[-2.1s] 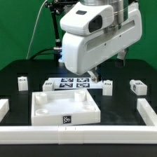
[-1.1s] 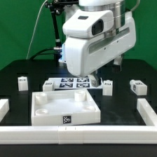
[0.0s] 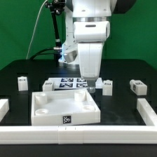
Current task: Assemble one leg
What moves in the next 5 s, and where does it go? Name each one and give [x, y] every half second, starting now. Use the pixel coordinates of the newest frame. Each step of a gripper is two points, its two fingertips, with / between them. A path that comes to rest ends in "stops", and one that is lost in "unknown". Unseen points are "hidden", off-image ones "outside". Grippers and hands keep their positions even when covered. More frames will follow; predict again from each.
white square tabletop: [65, 108] [65, 108] [65, 108] [65, 108] [65, 108] [65, 108] [63, 109] [65, 110] [85, 112] [102, 115] [110, 115]
gripper: [92, 90]/[93, 82] [89, 93]/[88, 84] [82, 91]/[79, 84] [68, 96]/[66, 87] [67, 102]/[65, 92] [67, 101]/[66, 95] [67, 98]/[66, 97] [67, 98]/[67, 97] [88, 99]/[88, 98] [104, 103]/[104, 102] [112, 103]/[112, 102]

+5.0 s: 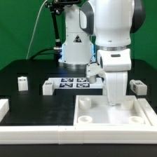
gripper: [112, 103]/[112, 102] [112, 106]/[110, 100] [112, 108]/[110, 98] [113, 105]/[111, 94] [119, 94]/[118, 85] [116, 94]/[121, 86] [121, 90]/[138, 85] [130, 88]/[152, 85] [130, 88]/[151, 85] [130, 87]/[150, 86] [128, 87]/[148, 85]

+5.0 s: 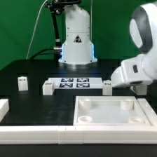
white table leg with tags: [139, 87] [139, 87] [139, 87] [140, 87] [138, 85] [138, 82] [139, 77] [138, 73] [136, 77] [134, 80] [136, 86]
gripper: [128, 87]/[148, 85] [131, 89]/[150, 87] [133, 88]/[147, 87] [136, 88]/[144, 87] [132, 82]/[140, 81] [132, 82]/[141, 81] [133, 78]/[142, 77] [136, 69]/[146, 68] [132, 76]/[142, 74] [126, 83]/[137, 81] [126, 85]/[137, 83]

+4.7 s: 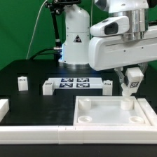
white table leg with tags: [133, 82] [138, 88] [141, 94] [139, 98] [141, 101] [141, 104] [140, 104] stops
gripper: [126, 83]/[137, 81] [130, 87]/[141, 84] [134, 95]/[146, 92] [131, 96]/[144, 94] [133, 99]/[145, 97] [134, 105]/[146, 103] [130, 106]/[150, 103] [127, 107]/[153, 102] [124, 99]/[151, 95] [127, 101]/[153, 95] [125, 98]/[153, 93]

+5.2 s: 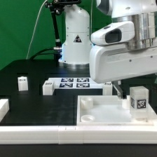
gripper: [125, 98]/[153, 93] [124, 99]/[152, 93] [131, 97]/[144, 95] [131, 97]/[144, 95] [130, 96]/[144, 96] [132, 95]/[142, 96] [133, 95]/[142, 97] [129, 96]/outside [127, 100]/[156, 97] [127, 102]/[154, 96] [132, 101]/[145, 98]

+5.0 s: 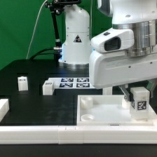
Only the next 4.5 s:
gripper: [132, 101]/[145, 98] [131, 100]/[145, 99] [134, 99]/[146, 101] [131, 98]/[150, 101] [128, 98]/outside [125, 101]/[152, 95] [126, 102]/[149, 95] [132, 100]/[143, 97] [131, 99]/[145, 98] [132, 98]/[145, 100]

